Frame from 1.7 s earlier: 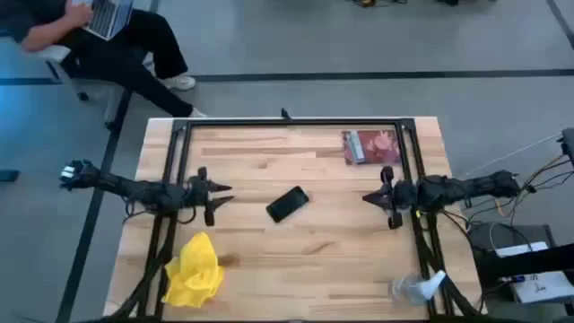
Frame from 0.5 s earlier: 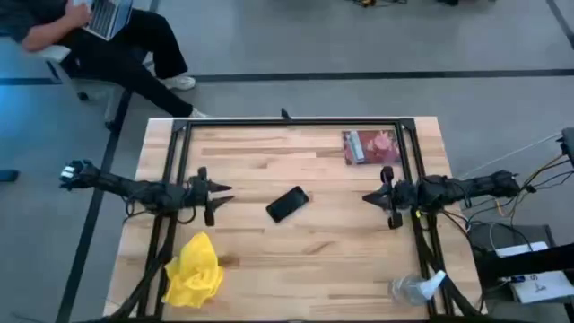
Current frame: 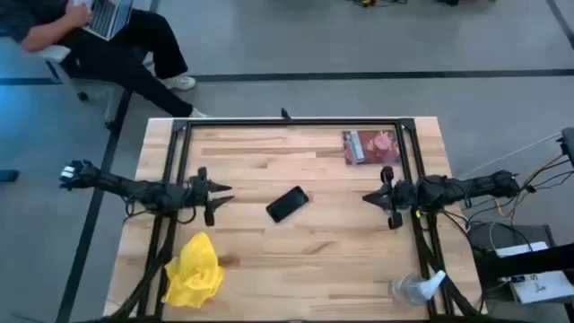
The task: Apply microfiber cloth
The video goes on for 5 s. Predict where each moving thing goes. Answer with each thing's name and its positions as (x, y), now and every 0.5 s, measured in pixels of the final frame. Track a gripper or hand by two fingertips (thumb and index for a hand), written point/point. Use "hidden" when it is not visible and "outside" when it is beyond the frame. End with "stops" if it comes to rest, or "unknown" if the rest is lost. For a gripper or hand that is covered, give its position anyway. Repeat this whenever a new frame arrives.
left gripper: (232, 188)/(234, 196) (232, 188)/(234, 196) (232, 188)/(234, 196) (233, 187)/(234, 196) (235, 186)/(236, 195) (236, 185)/(237, 194) (254, 190)/(252, 204) (274, 196)/(272, 217) (279, 197)/(285, 216) stops
right gripper: (362, 197)/(362, 199) (362, 197)/(362, 199) (362, 197)/(362, 199) (361, 198)/(362, 201) (359, 203)/(360, 205) (357, 207)/(358, 210) (347, 211)/(347, 214) (334, 215)/(335, 218) (324, 214)/(326, 222) (322, 209)/(323, 221) (330, 210)/(331, 222)
human hand: (86, 4)/(91, 13) (87, 6)/(93, 14) (89, 8)/(94, 15) (90, 9)/(96, 16) stops

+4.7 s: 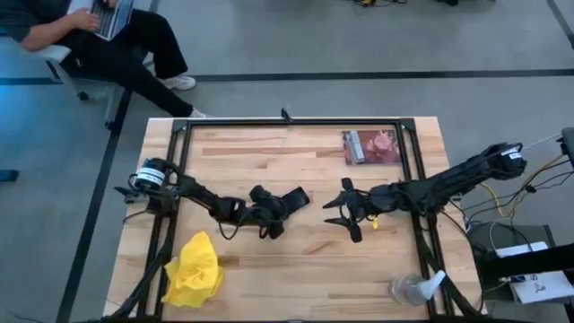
clear spray bottle: (415, 289) (415, 289) (415, 289) (415, 289) (415, 289) (414, 289) (413, 289) (414, 288) (413, 285) (407, 280) (402, 279)
right gripper: (322, 207)/(323, 221) (336, 213)/(337, 223) (350, 218)/(352, 226) (364, 223)/(366, 228) (388, 251)/(395, 252) (411, 279)/(423, 277) (425, 293)/(441, 290) (422, 290)/(438, 285) (417, 285)/(431, 281) (411, 279)/(424, 277) (407, 278)/(420, 276)

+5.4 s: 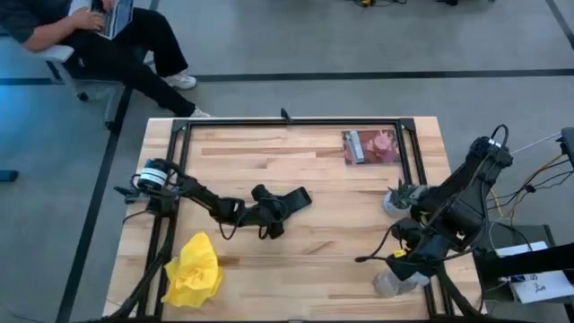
black smartphone: (291, 203) (291, 203) (291, 202) (290, 202) (288, 204) (285, 206) (279, 215) (275, 231) (272, 240) (269, 238) (267, 235)
clear spray bottle: (399, 281) (383, 266) (364, 247) (340, 216) (327, 208) stops
left gripper: (282, 196)/(289, 214) (282, 196)/(289, 214) (282, 196)/(289, 214) (282, 195)/(289, 213) (280, 197)/(287, 215) (278, 198)/(284, 216) (274, 207)/(279, 227) (272, 221)/(271, 242) (267, 229)/(267, 251) (261, 227)/(265, 249) (258, 225)/(264, 248)
right gripper: (404, 280)/(416, 277) (384, 261)/(395, 264) (363, 239)/(371, 247) (336, 208)/(340, 218) (323, 199)/(326, 211) (318, 196)/(323, 212) (321, 194)/(331, 215) (331, 211)/(334, 232) (324, 235)/(323, 253) (305, 242)/(303, 258) (292, 239)/(289, 251)

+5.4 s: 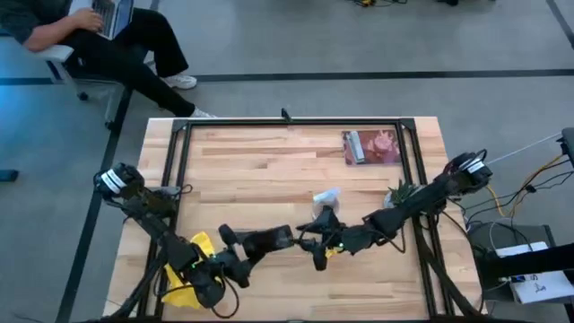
black smartphone: (269, 240) (272, 245) (275, 250) (278, 255) (279, 254) (278, 254) (279, 248) (281, 242) (289, 243) stops
left gripper: (259, 231)/(266, 253) (263, 233)/(269, 257) (268, 236)/(272, 261) (272, 239)/(274, 265) (270, 235)/(273, 261) (266, 243)/(265, 266) (262, 237)/(261, 257) (257, 231)/(256, 249) (270, 232)/(268, 251) (277, 236)/(276, 250) (279, 240)/(279, 245)
right gripper: (295, 228)/(292, 241) (293, 235)/(291, 247) (291, 243)/(291, 252) (290, 250)/(290, 257) (289, 253)/(289, 257) (288, 253)/(288, 257) (287, 247)/(287, 251) (286, 241)/(286, 245) (291, 241)/(291, 245) (292, 241)/(292, 245) (295, 238)/(295, 245)

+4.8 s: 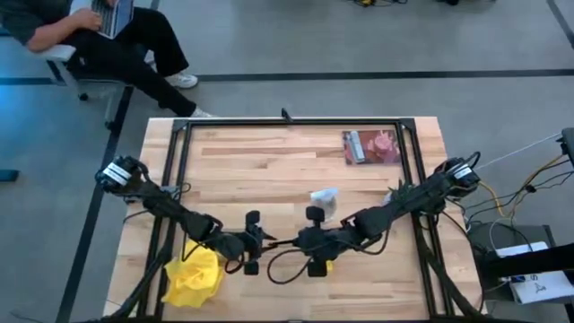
black smartphone: (290, 242) (290, 241) (291, 228) (283, 201) (282, 183) (287, 184) (282, 183) (273, 182) (267, 186) (270, 205) (273, 214)
clear spray bottle: (323, 205) (323, 205) (323, 205) (323, 205) (321, 206) (312, 215) (306, 221) (304, 224) (298, 230) (294, 234) (286, 242)
left gripper: (278, 240)/(278, 246) (281, 240)/(281, 245) (280, 230)/(280, 234) (272, 208)/(272, 213) (274, 195)/(275, 199) (281, 197)/(283, 200) (279, 196)/(281, 200) (270, 195)/(272, 199) (263, 198)/(266, 202) (264, 216)/(266, 219) (266, 225)/(269, 228)
right gripper: (291, 240)/(291, 244) (300, 235)/(300, 247) (324, 218)/(324, 236) (349, 196)/(346, 206) (338, 195)/(337, 198) (328, 206)/(328, 208) (321, 210)/(321, 213) (316, 212)/(316, 215) (310, 226)/(310, 228) (305, 224)/(305, 227) (303, 241)/(304, 244)

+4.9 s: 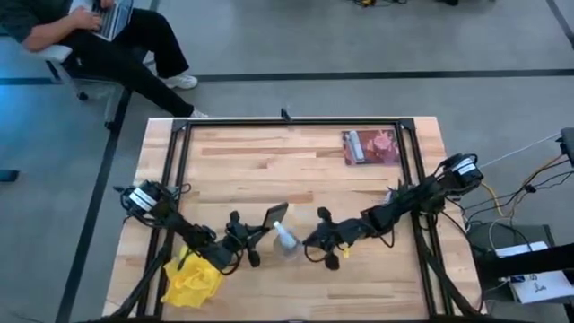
black smartphone: (275, 216) (265, 206) (257, 202) (250, 205) (250, 213) (254, 215) (254, 213) (254, 212) (254, 211) (254, 208) (254, 205)
left gripper: (267, 227)/(270, 231) (261, 217)/(264, 220) (254, 212)/(257, 214) (246, 215)/(250, 218) (245, 221)/(249, 224) (248, 221)/(251, 225) (248, 220)/(251, 223) (248, 220)/(252, 223) (248, 220)/(252, 223) (249, 218)/(253, 221) (250, 215)/(254, 218)
right gripper: (301, 241)/(302, 244) (308, 240)/(309, 242) (301, 223)/(305, 236) (293, 221)/(303, 243) (285, 228)/(296, 252) (279, 228)/(291, 251) (278, 227)/(293, 249) (279, 223)/(291, 245) (279, 219)/(289, 240) (281, 214)/(287, 235) (283, 216)/(286, 236)

